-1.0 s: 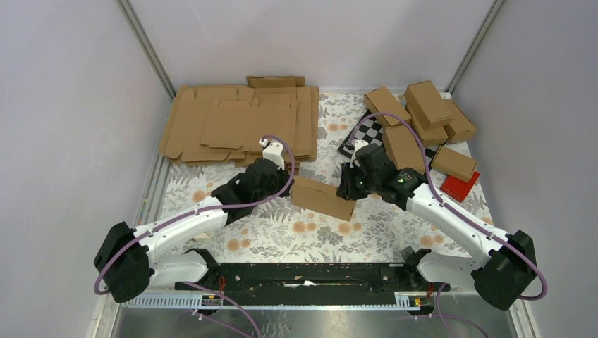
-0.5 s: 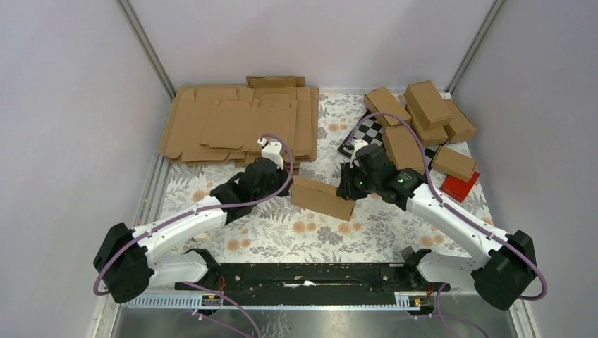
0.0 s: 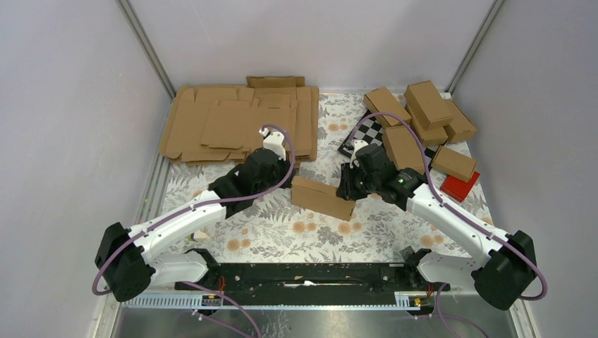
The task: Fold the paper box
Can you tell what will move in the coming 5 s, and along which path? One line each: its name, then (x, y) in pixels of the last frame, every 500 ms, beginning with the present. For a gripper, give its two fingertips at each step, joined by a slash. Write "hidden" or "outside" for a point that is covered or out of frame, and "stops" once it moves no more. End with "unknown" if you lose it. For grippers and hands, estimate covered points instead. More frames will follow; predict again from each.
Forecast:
folded brown cardboard box: (323, 199) (325, 199) (325, 199) (325, 199) (325, 199) (325, 199) (325, 199) (325, 200) (353, 179) (376, 155) (384, 128)
robot's left gripper: (295, 171)/(295, 171) (296, 177)/(296, 177) (296, 177)/(296, 177) (296, 177)/(296, 177) (296, 177)/(296, 177) (295, 177)/(295, 177) (294, 178)/(294, 178) (292, 179)/(292, 179) (279, 174)/(286, 175) (280, 188)/(286, 189) (284, 191)/(290, 193)
robot's right gripper: (337, 194)/(341, 193) (340, 195)/(347, 193) (358, 204)/(358, 204) (358, 193)/(358, 193) (356, 197)/(356, 197) (335, 192)/(358, 180) (319, 195)/(339, 183) (321, 196)/(328, 190) (334, 183)/(342, 178) (376, 125)/(384, 121) (407, 87)/(414, 83)

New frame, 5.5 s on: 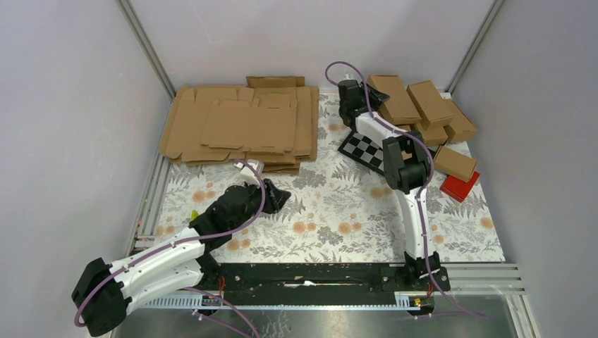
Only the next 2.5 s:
folded brown cardboard box: (393, 100) (400, 103) (407, 105) (413, 107) stops
small brown cardboard box: (431, 105) (441, 104) (451, 104) (459, 104) stops
robot's left gripper: (283, 191)/(289, 192) (282, 191)/(289, 193) (268, 187)/(291, 191) (236, 173)/(263, 173) (197, 175)/(222, 167) (207, 168)/(232, 165)
robot's right gripper: (385, 101)/(389, 96) (387, 103)/(404, 90) (348, 105)/(372, 93) (376, 156)/(404, 154) (386, 171)/(412, 172) (396, 163)/(421, 168)

